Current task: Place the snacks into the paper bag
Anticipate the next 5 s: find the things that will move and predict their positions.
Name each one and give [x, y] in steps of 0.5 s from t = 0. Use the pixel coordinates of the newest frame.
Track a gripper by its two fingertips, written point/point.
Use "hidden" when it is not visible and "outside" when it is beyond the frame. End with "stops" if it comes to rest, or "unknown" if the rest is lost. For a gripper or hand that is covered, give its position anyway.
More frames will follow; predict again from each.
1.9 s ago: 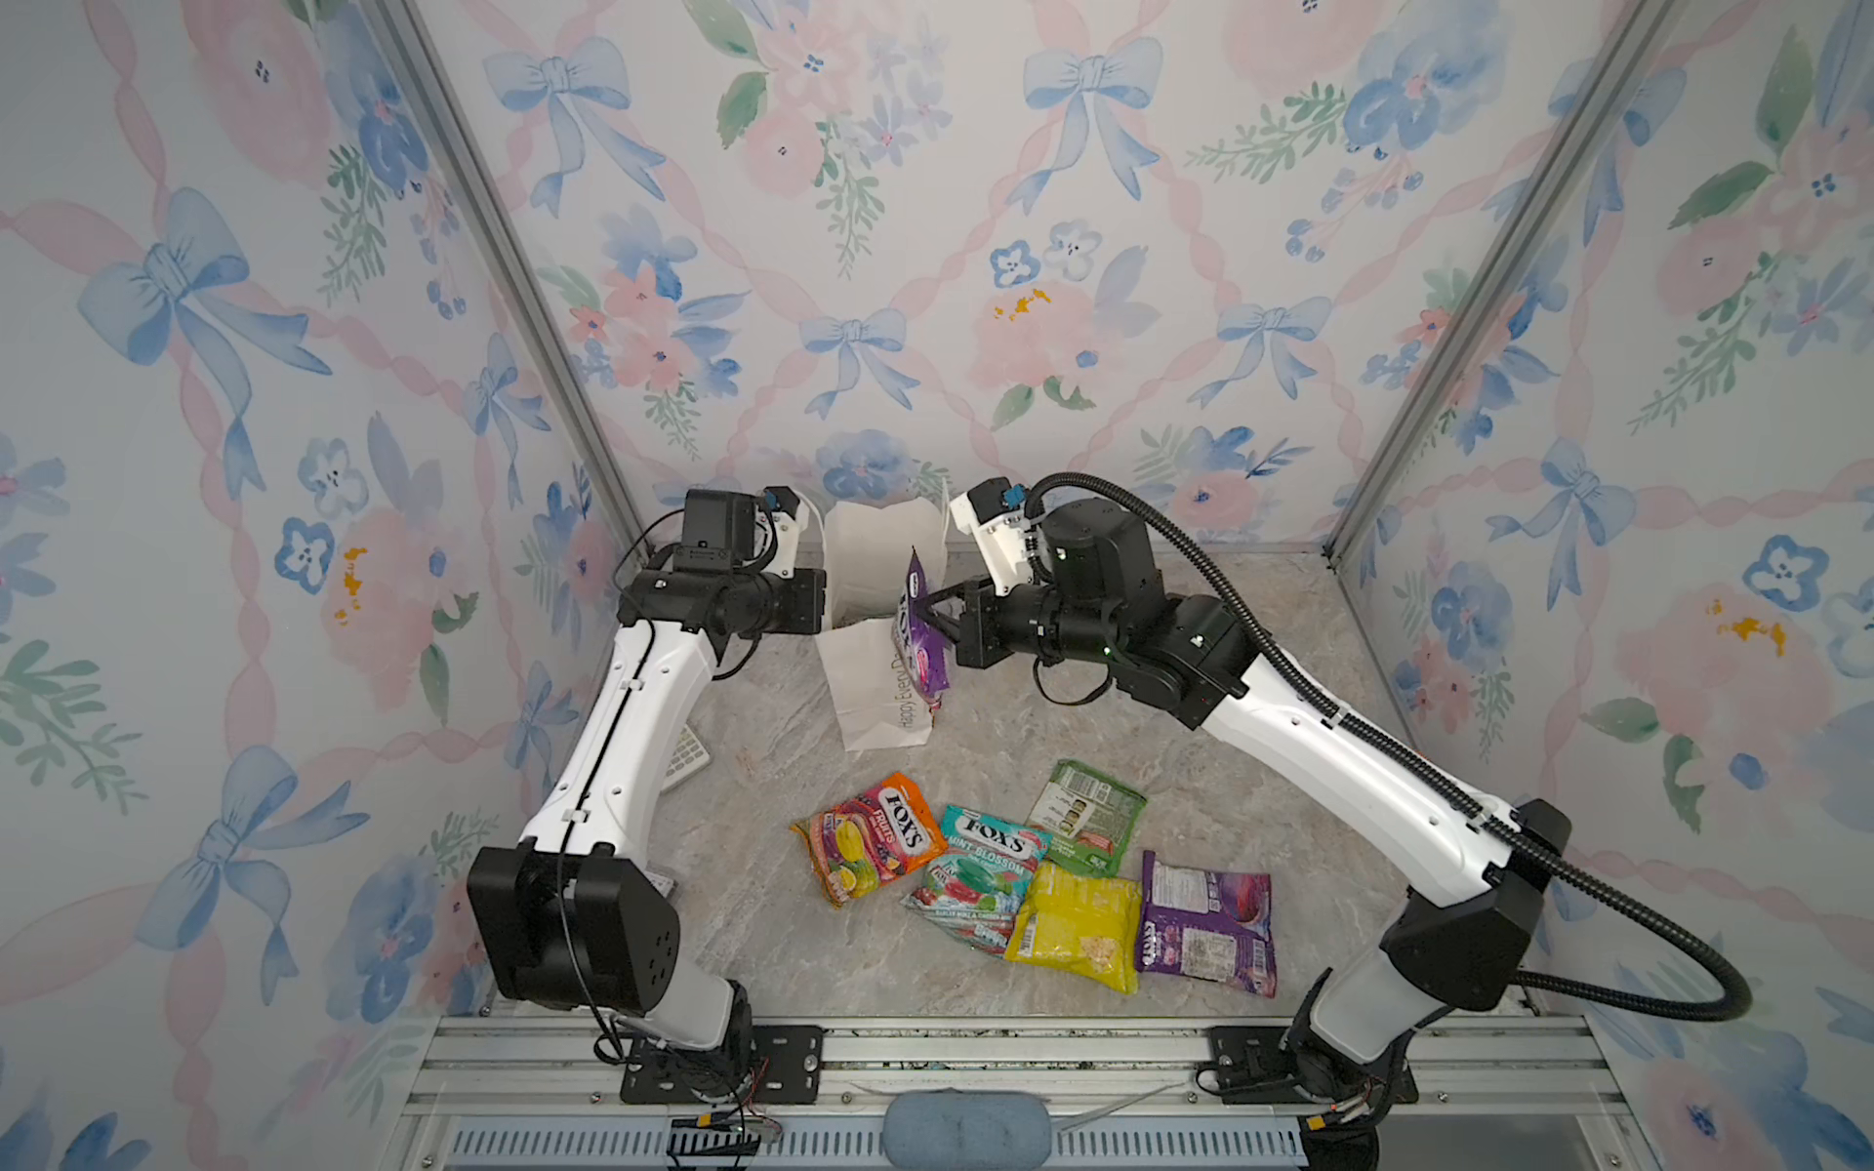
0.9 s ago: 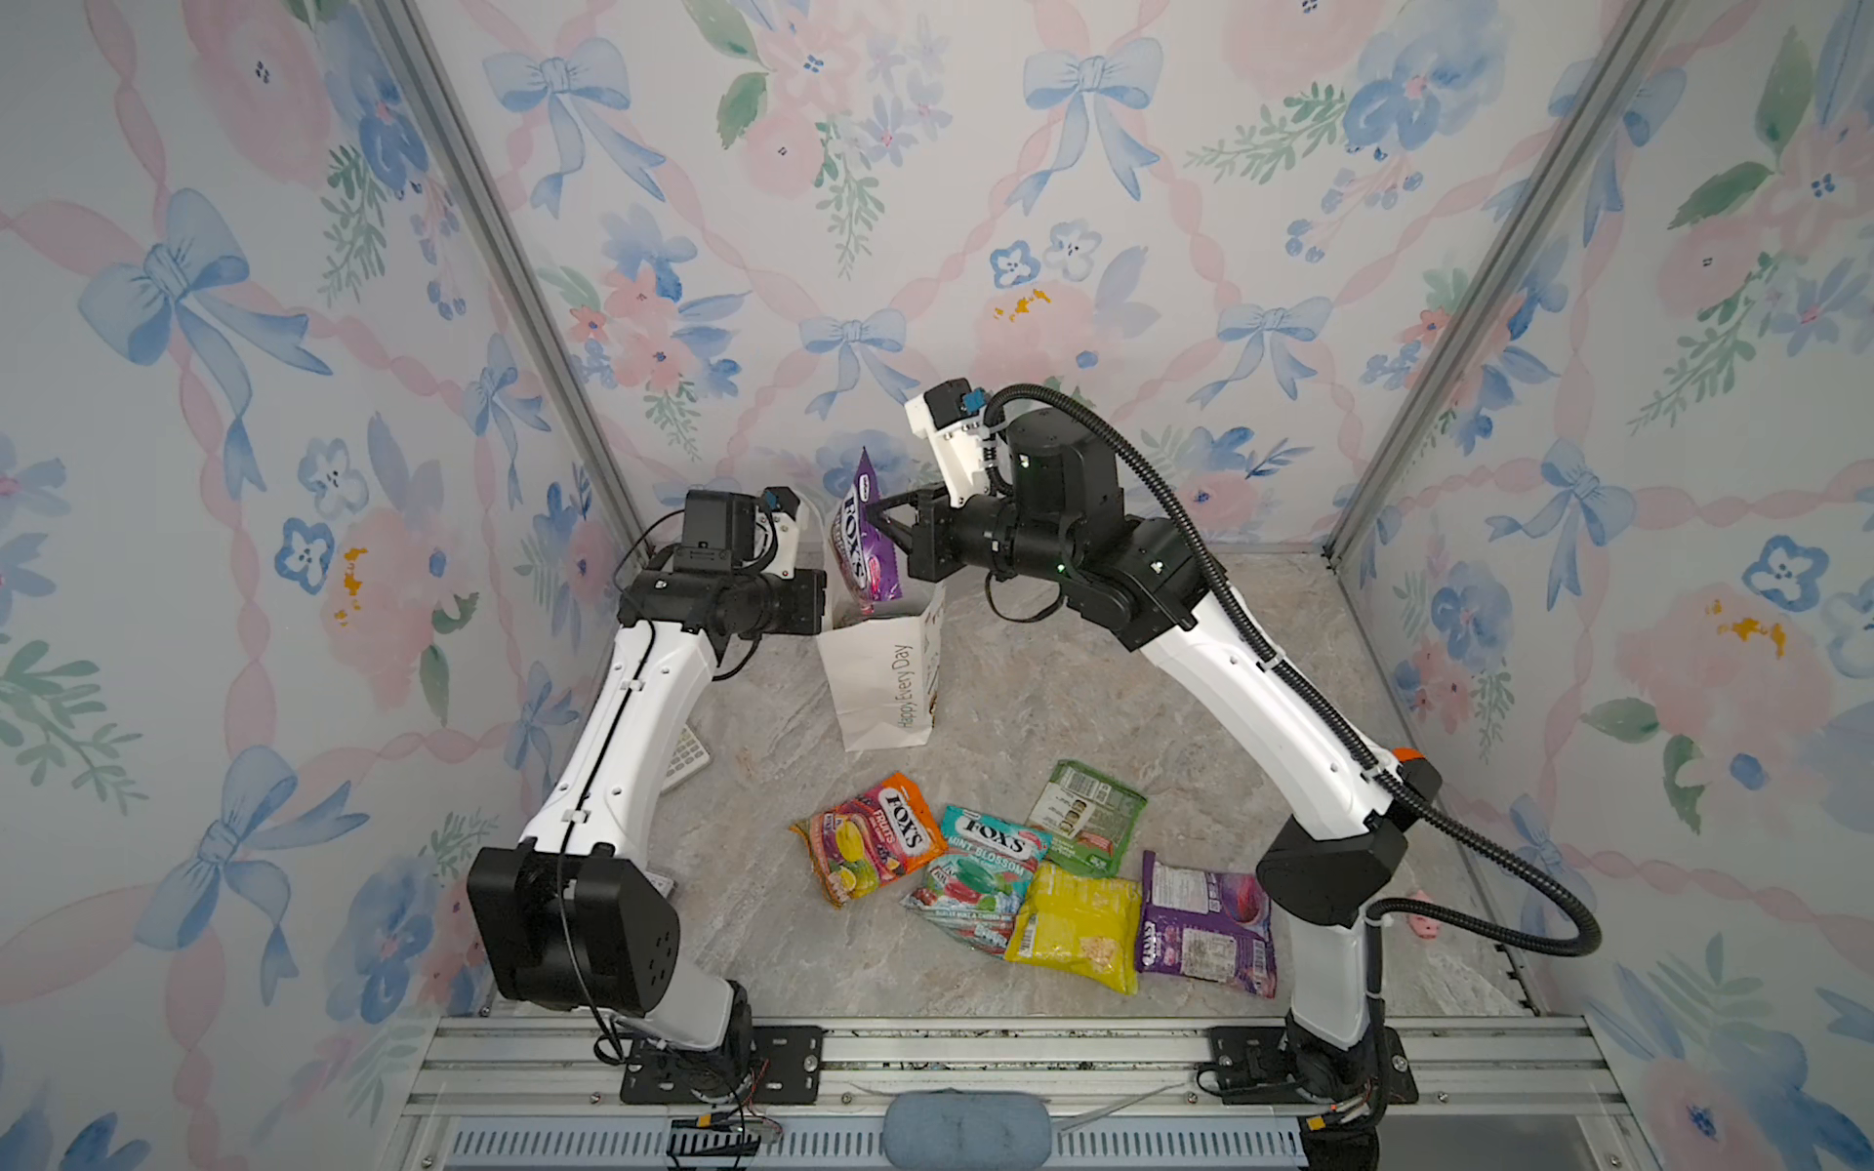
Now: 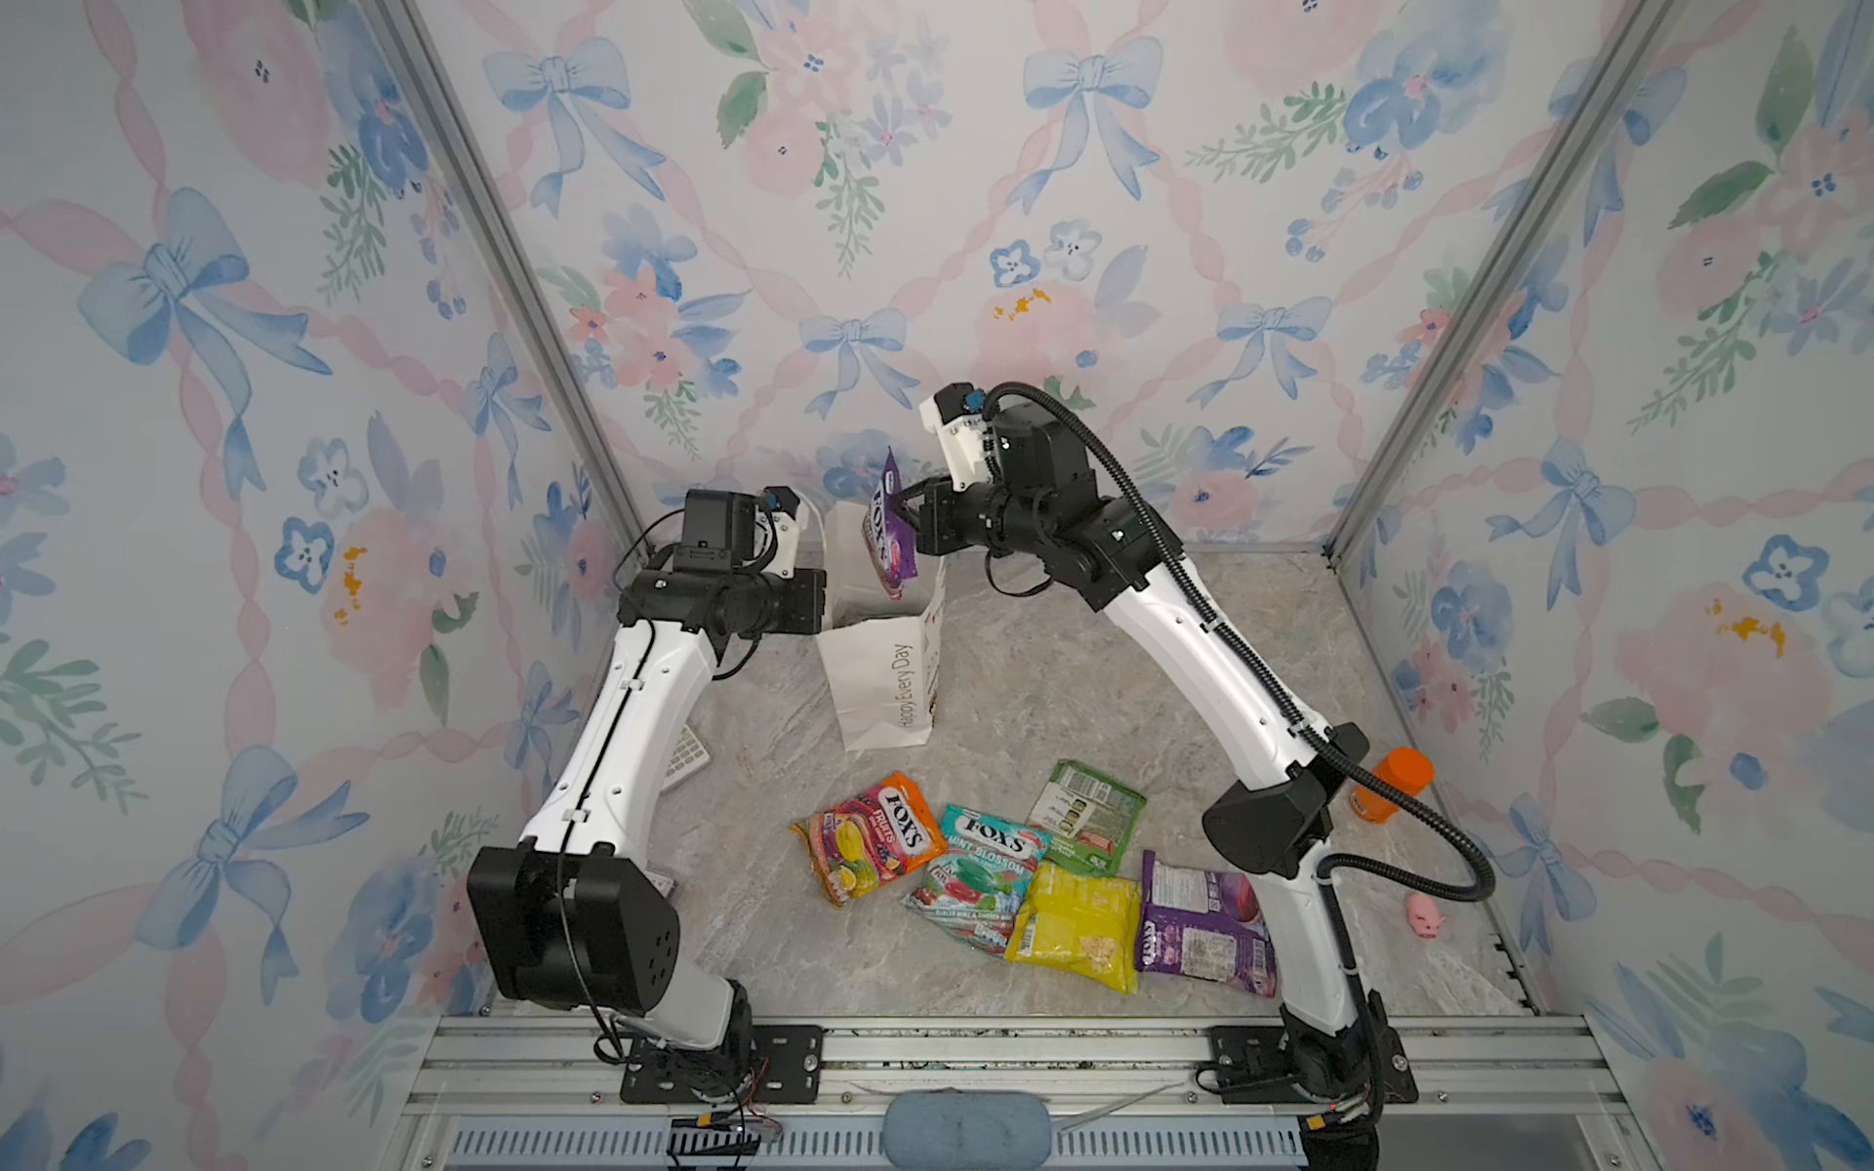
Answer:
large purple snack pouch: [1206, 922] [1206, 922] [1206, 922] [1206, 922] [1206, 922] [1206, 922] [1206, 922] [1206, 922] [1188, 892] [1166, 844] [1160, 833]
green snack packet: [1086, 817] [1086, 817] [1086, 817] [1086, 817] [1086, 817] [1086, 817] [1086, 817] [1086, 817] [1079, 810] [1052, 794] [1045, 790]
robot's right gripper: [893, 500]/[895, 499] [903, 509]/[905, 508] [910, 513]/[913, 513] [878, 522]/[917, 514] [895, 558]/[936, 542] [973, 661]/[1016, 639] [1108, 829]/[1183, 828] [1168, 916]/[1252, 938] [1145, 898]/[1221, 922] [1118, 830]/[1187, 848] [1174, 800]/[1227, 824]

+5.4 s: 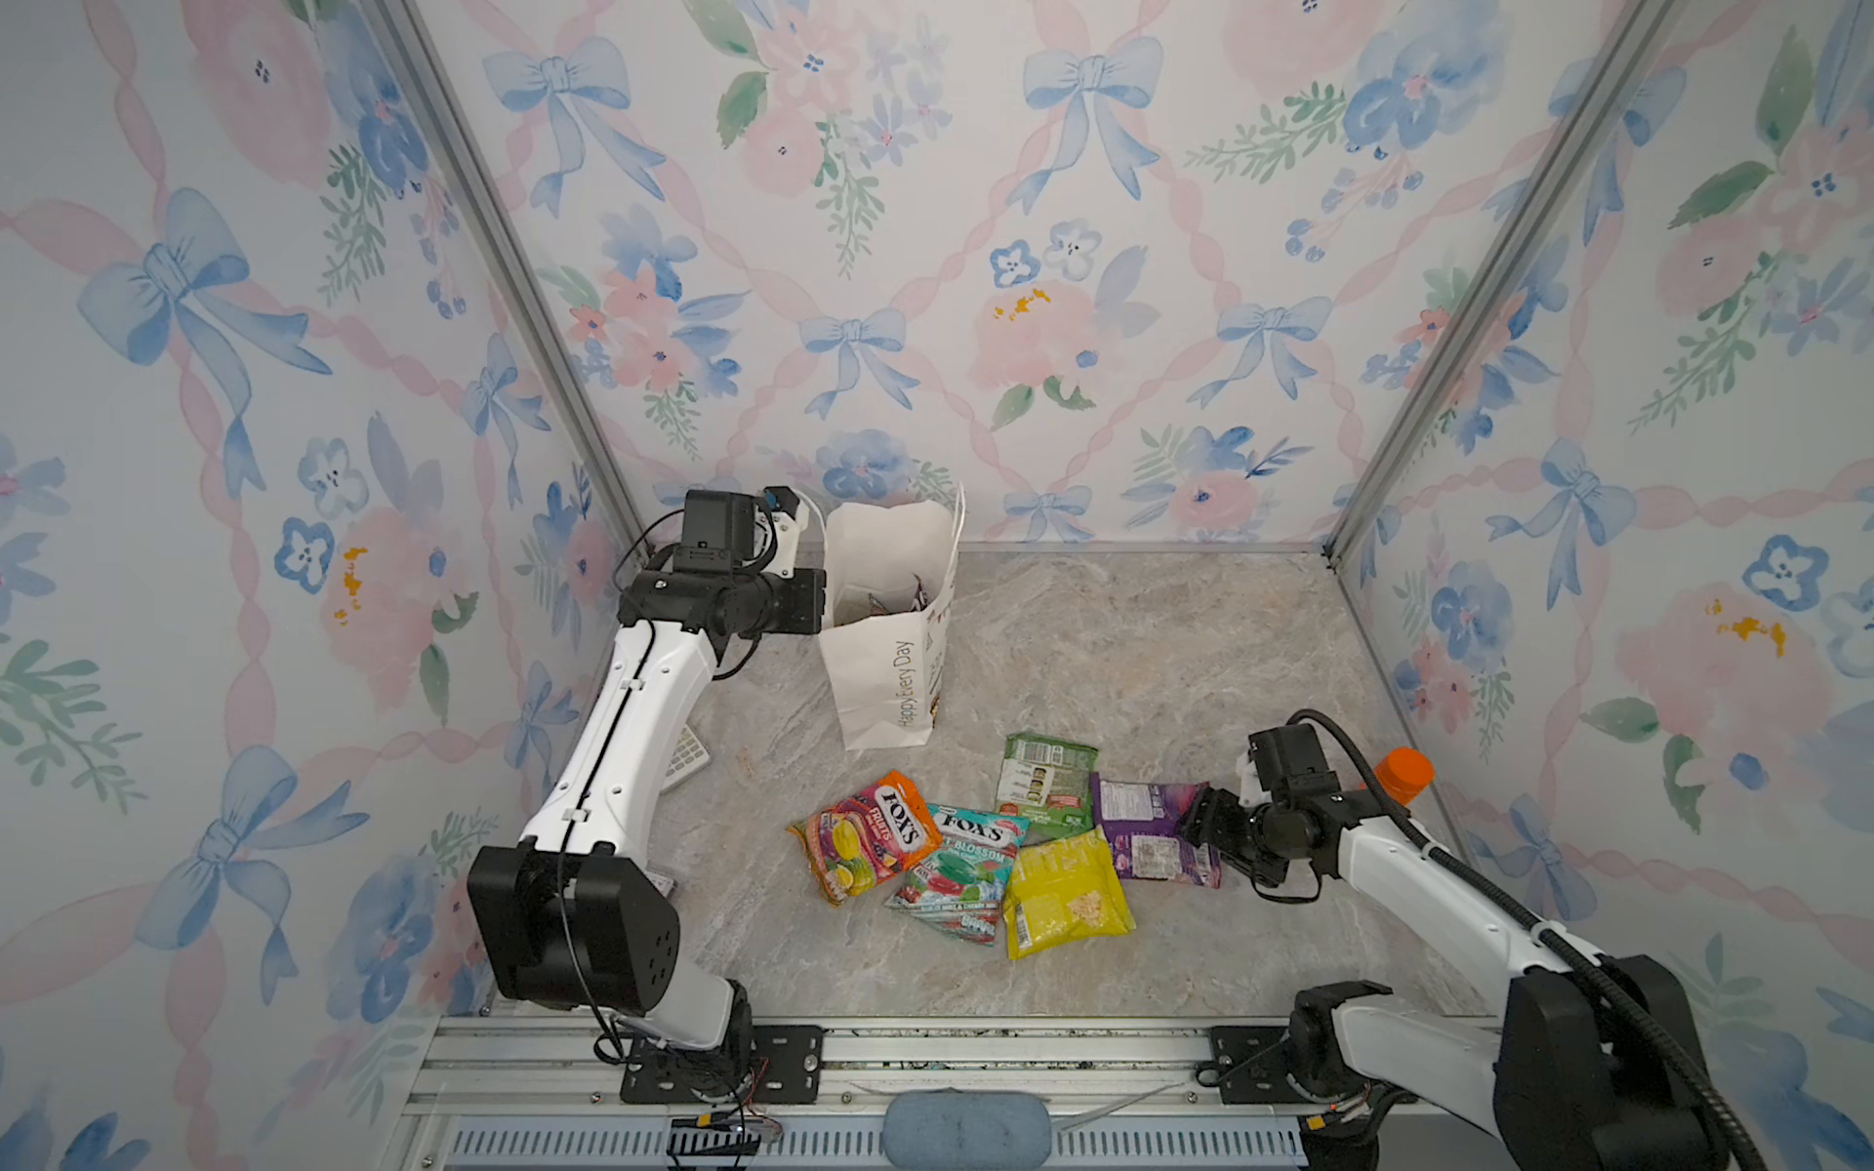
large purple snack pouch: [1157, 831] [1152, 826] [1153, 812] [1166, 772] [1149, 716] [1054, 652] [976, 619] [915, 576] [895, 554] [893, 542] [878, 541]
robot's right gripper: [1177, 828]/[1224, 855] [1177, 836]/[1211, 857] [1194, 842]/[1196, 843] [1206, 766]/[1208, 767] [1178, 695]/[1180, 696] [1063, 631]/[1065, 631] [971, 594]/[973, 593] [917, 546]/[920, 545] [886, 516]/[888, 515] [897, 500]/[899, 499] [867, 515]/[869, 514]

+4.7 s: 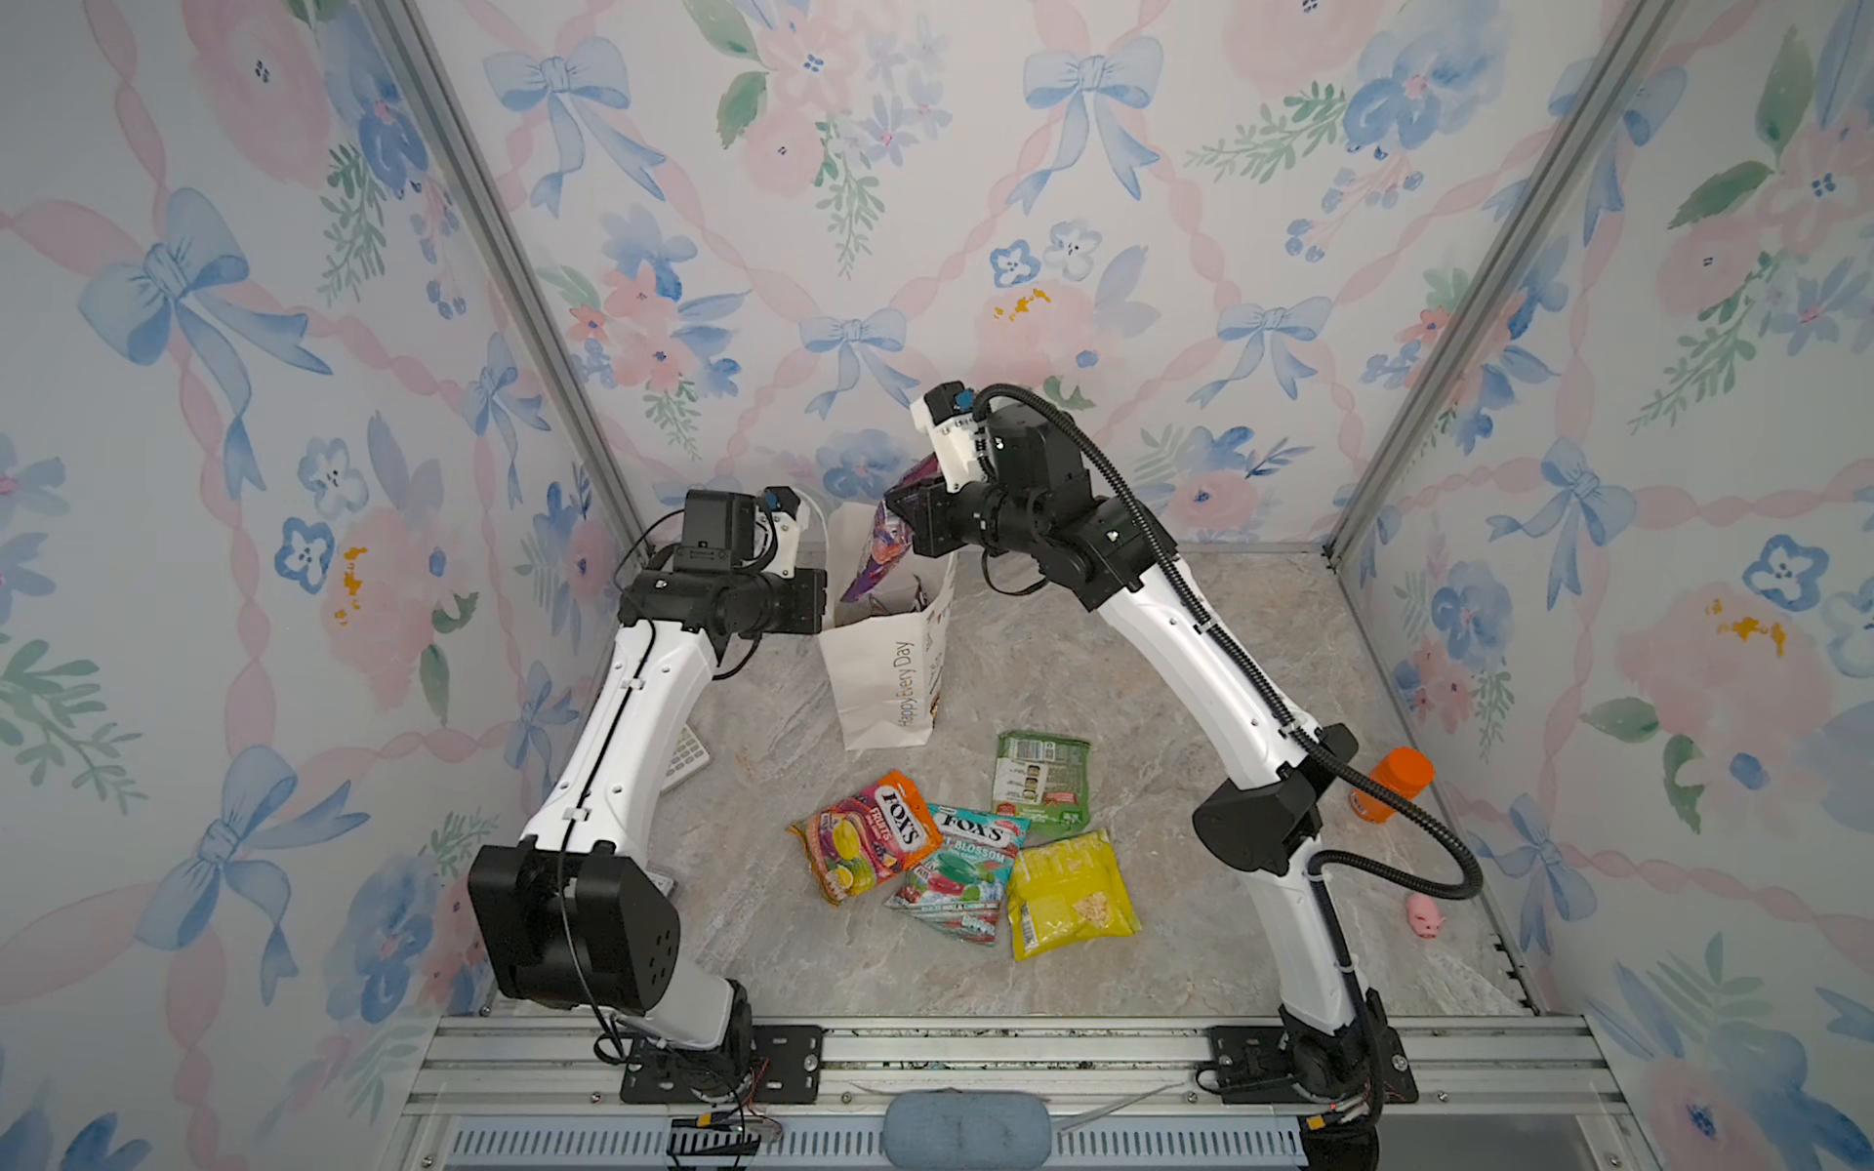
large purple snack pouch: [893, 536] [871, 544] [872, 555] [899, 606] stops
yellow snack packet: [1072, 893] [1072, 893] [1072, 893] [1072, 893] [1072, 893] [1072, 893] [1072, 893] [1072, 893] [1072, 893] [1072, 878] [1073, 834]
robot's right gripper: [889, 498]/[891, 497] [862, 516]/[863, 516] [857, 514]/[859, 513] [862, 502]/[904, 490] [880, 567]/[925, 542] [1011, 707]/[1068, 692] [1076, 798]/[1138, 807] [1100, 862]/[1151, 883] [1095, 868]/[1129, 889] [1094, 880]/[1111, 891] [1102, 856]/[1104, 857]

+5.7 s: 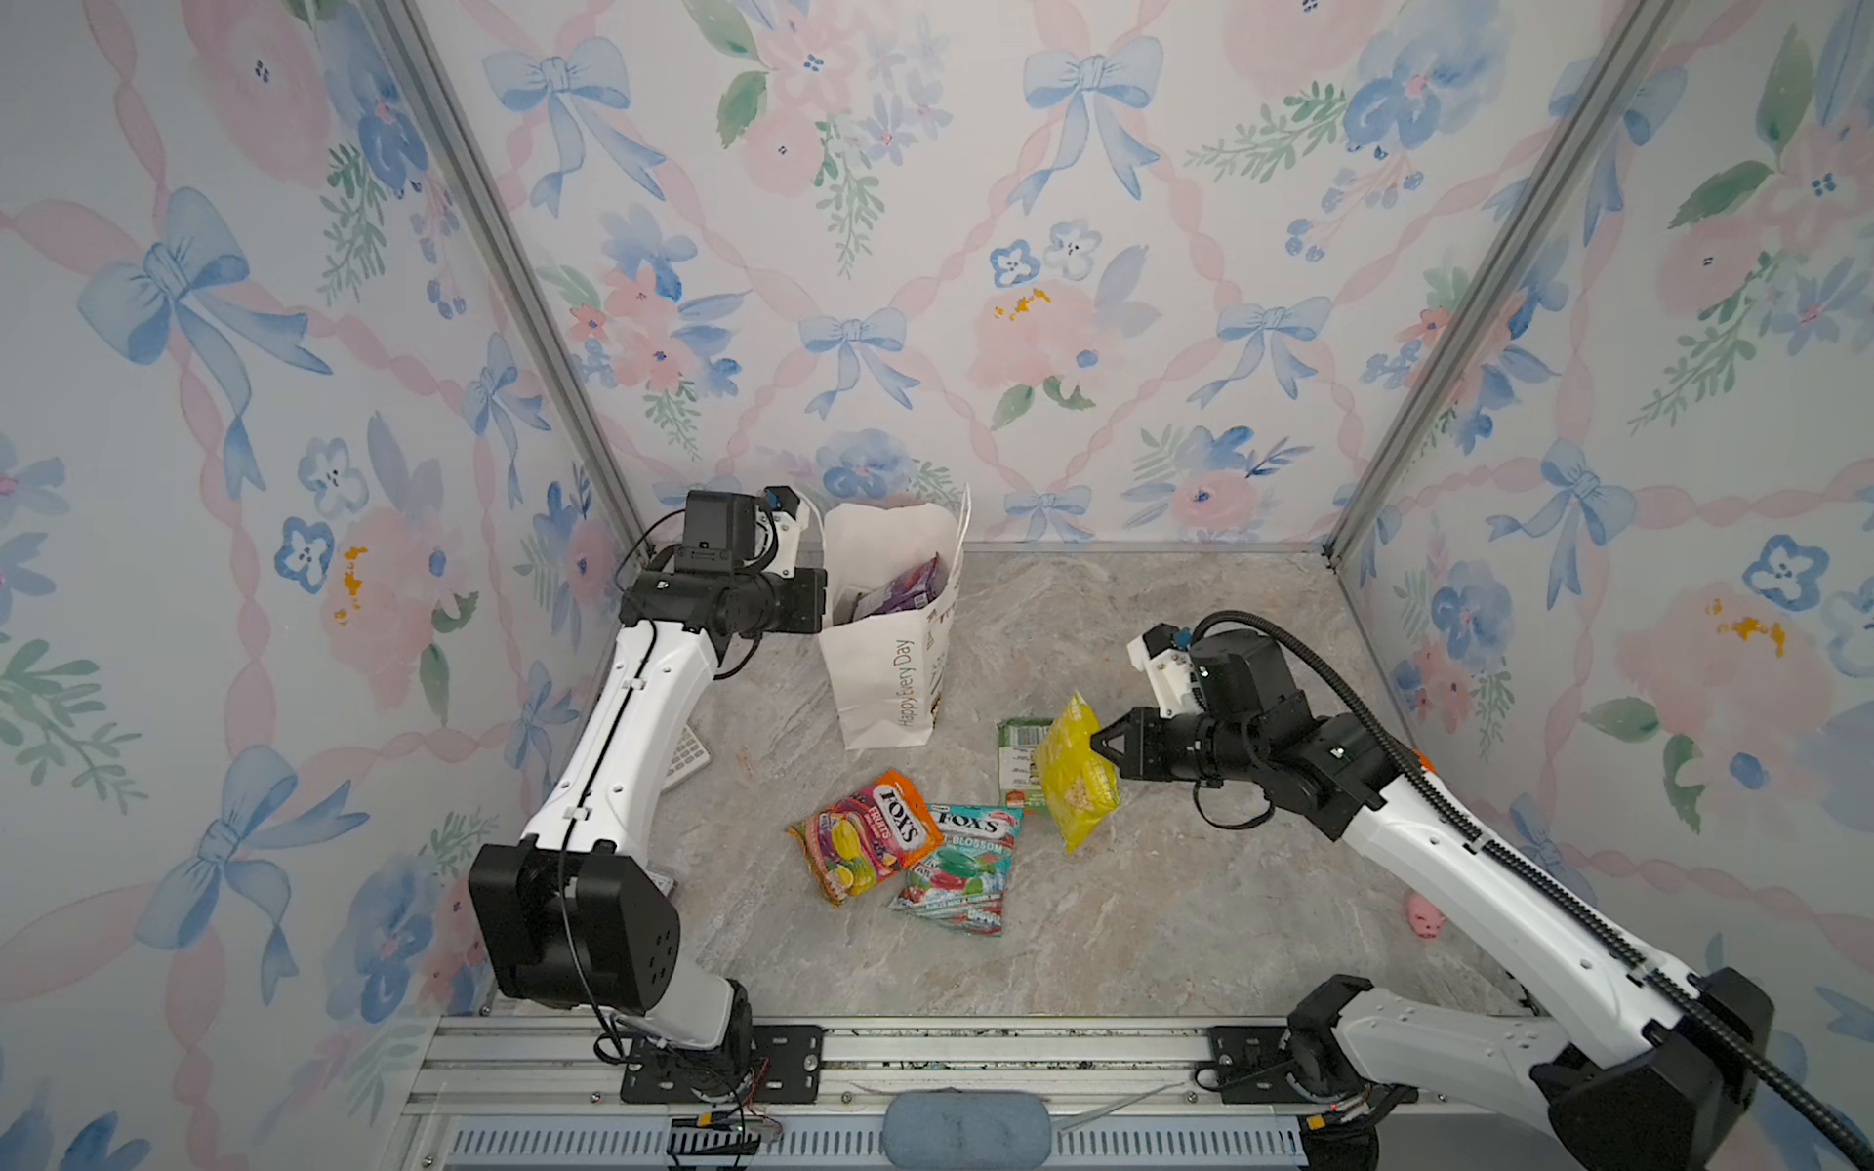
yellow snack packet: [1075, 773] [981, 697] [923, 607] [890, 536] [904, 535] [900, 581] [893, 603] [882, 612] stops
robot's right gripper: [1093, 745]/[1095, 745] [1000, 673]/[1002, 673] [941, 566]/[943, 565] [913, 514]/[915, 513] [915, 519]/[917, 517] [907, 575]/[908, 573] [895, 590]/[896, 588] [882, 595]/[887, 586] [881, 571]/[917, 537] [908, 537]/[938, 517] [905, 580]/[932, 563]

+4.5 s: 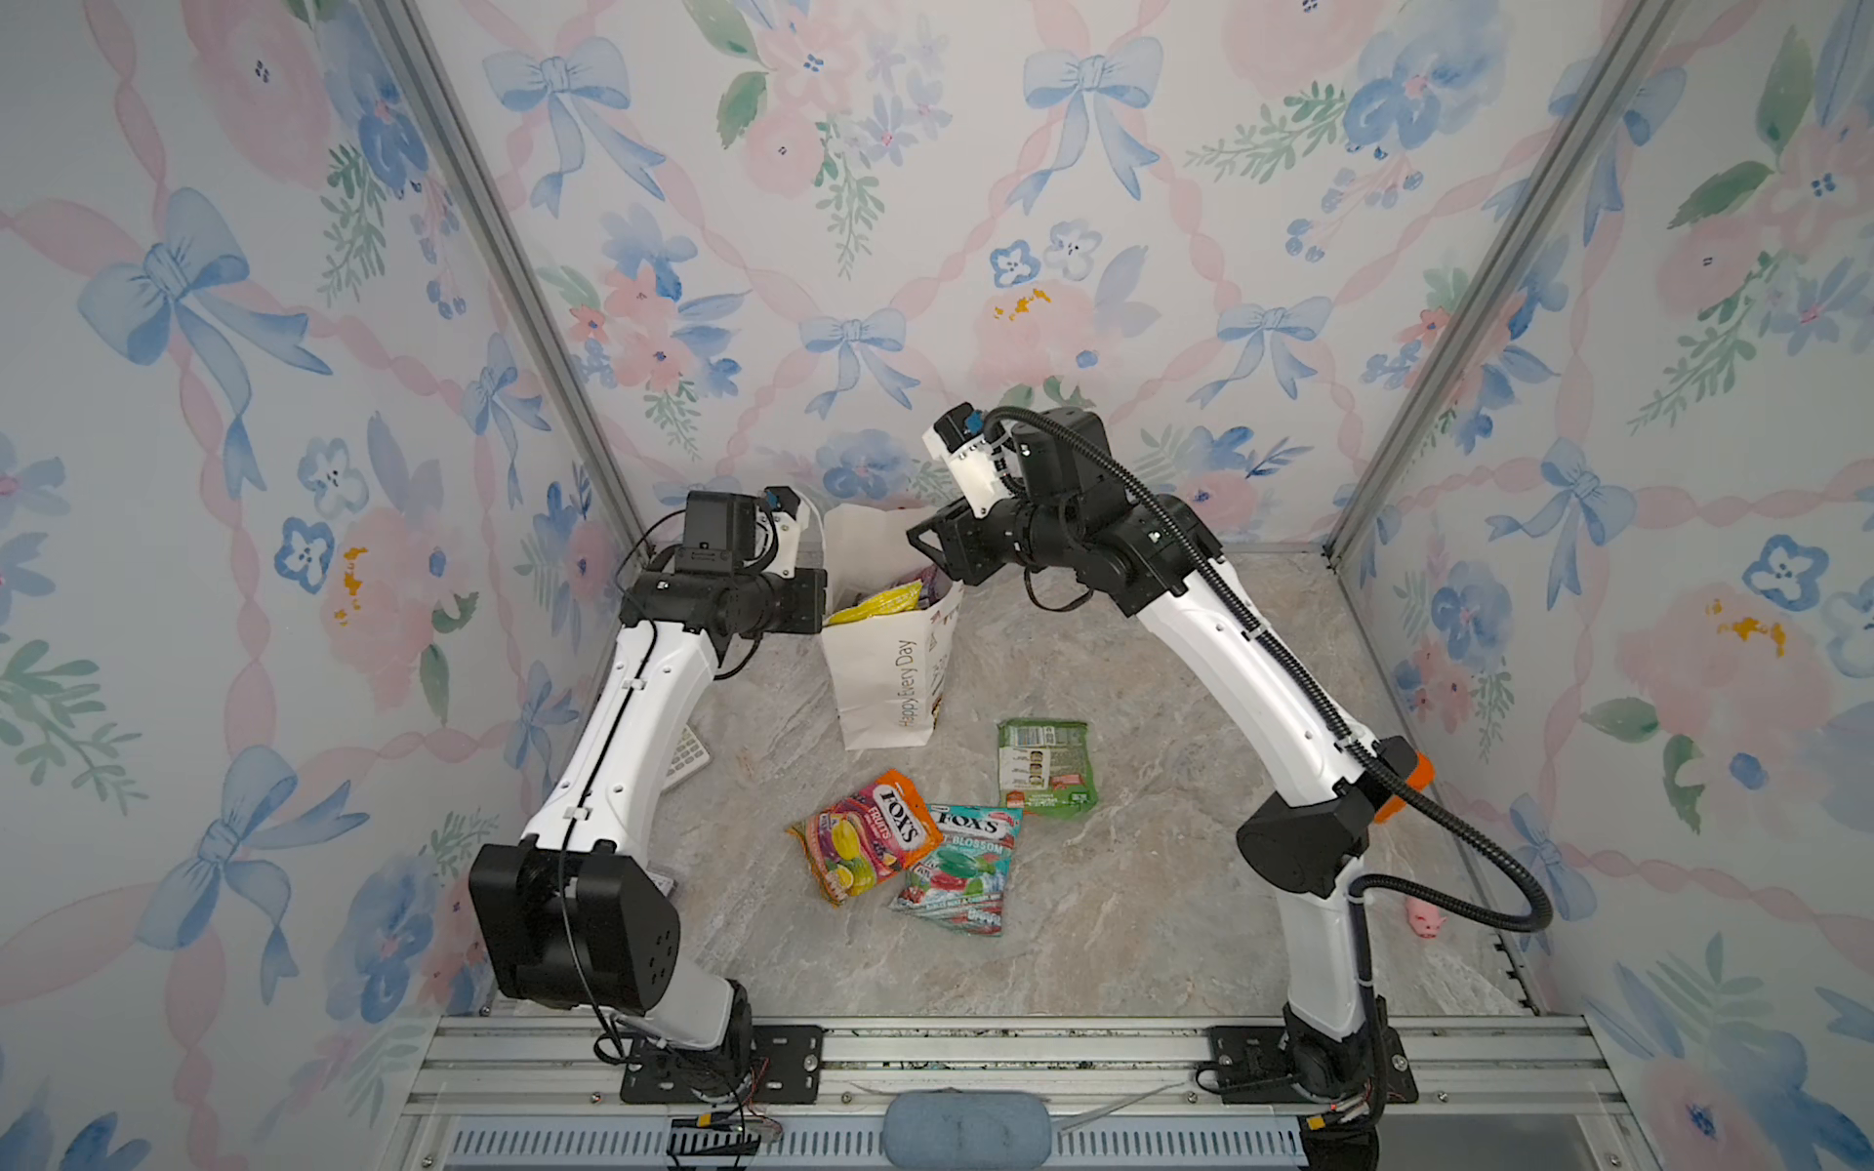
teal Fox's candy packet: [960, 869] [960, 869] [960, 869] [960, 869] [960, 869] [960, 869] [960, 869] [960, 869] [960, 868] [964, 861] [982, 830]
robot's right gripper: [908, 537]/[938, 517] [905, 580]/[932, 563] [902, 585]/[923, 571] [901, 592]/[903, 590] [879, 602]/[910, 587] [928, 596]/[965, 576] [1013, 786]/[1050, 785] [999, 829]/[1033, 838] [982, 838]/[1012, 850] [992, 840]/[995, 841] [1002, 811]/[1004, 811]

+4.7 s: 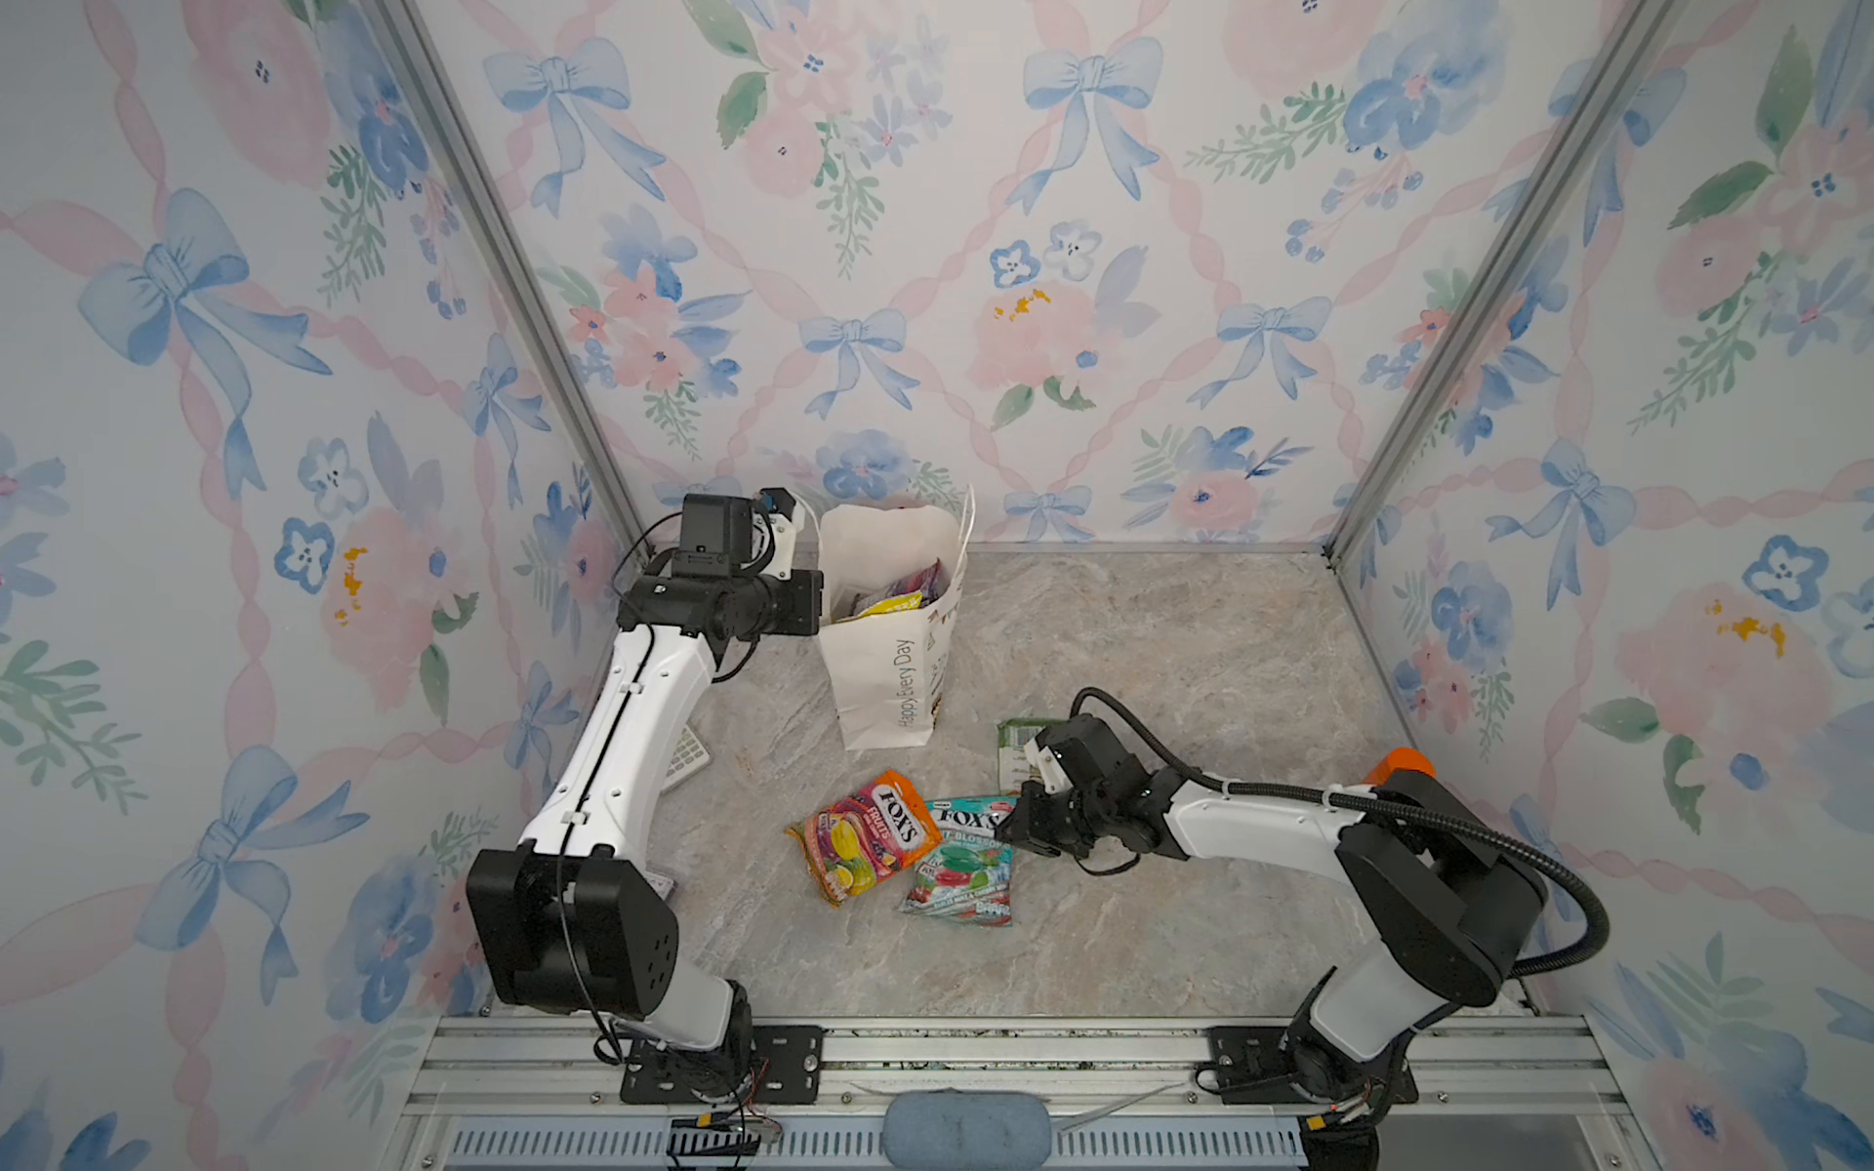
teal Fox's candy packet: [966, 858] [993, 811] [991, 727] [990, 644] [939, 569] [906, 532] [885, 540] [876, 553] [876, 580] [881, 598] [889, 603]
robot's right gripper: [997, 834]/[999, 835] [1008, 786]/[1010, 786] [1023, 728]/[1024, 727] [1011, 633]/[1013, 633] [955, 551]/[957, 551] [926, 517]/[928, 516] [902, 517]/[904, 517] [887, 533]/[889, 532] [881, 521]/[921, 519] [886, 518]/[916, 513] [885, 539]/[923, 535]

